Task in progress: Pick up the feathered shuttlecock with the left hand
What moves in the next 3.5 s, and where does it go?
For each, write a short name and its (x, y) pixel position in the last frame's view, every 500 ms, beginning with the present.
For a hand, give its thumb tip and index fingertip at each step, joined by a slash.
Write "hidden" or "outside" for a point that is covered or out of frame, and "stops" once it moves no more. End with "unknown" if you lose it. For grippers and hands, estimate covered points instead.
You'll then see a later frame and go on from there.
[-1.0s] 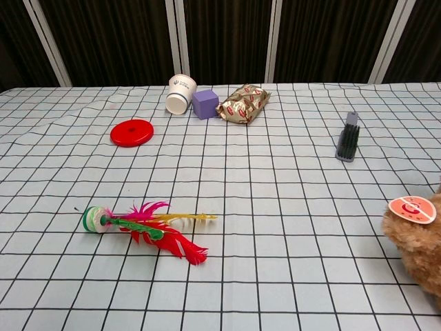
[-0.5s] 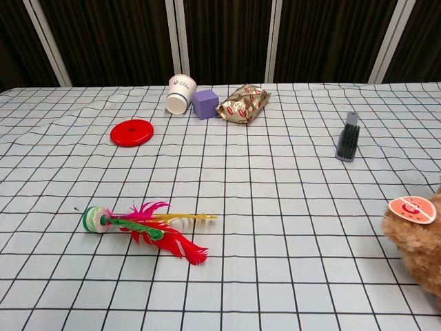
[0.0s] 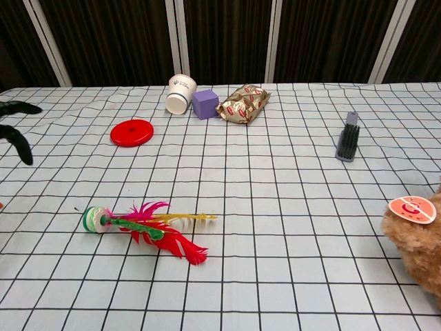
colorful feathered shuttlecock: (146, 227) (146, 227) (146, 227) (146, 225) (139, 208) (126, 169) (116, 170) (94, 178)
left robot hand: (2, 205)/(30, 163) (97, 230)/(116, 199) (151, 241)/(157, 224) (159, 235)/(156, 230) (140, 206)/(135, 202) (115, 151)/(108, 146) (110, 152)/(102, 147) (86, 172)/(110, 77)

